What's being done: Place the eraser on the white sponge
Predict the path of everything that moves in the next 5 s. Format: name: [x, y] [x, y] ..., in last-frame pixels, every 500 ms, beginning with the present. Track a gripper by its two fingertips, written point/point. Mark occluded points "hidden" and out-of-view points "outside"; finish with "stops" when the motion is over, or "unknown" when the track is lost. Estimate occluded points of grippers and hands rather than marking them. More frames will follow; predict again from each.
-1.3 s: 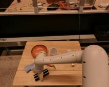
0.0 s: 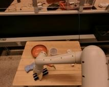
black eraser with white stripes: [41, 74] [40, 73] [40, 72] [39, 69] [37, 66] [34, 66] [33, 66] [33, 66] stops
robot's right gripper: [37, 79]/[33, 76] [35, 78]/[34, 77] [35, 76]/[34, 75] [35, 74]/[34, 73] [33, 70]/[32, 69] [29, 70]/[29, 69] [29, 70]/[28, 69] [29, 70]/[28, 69] [30, 71]/[28, 68] [33, 72]/[26, 66] [33, 72]/[25, 64]

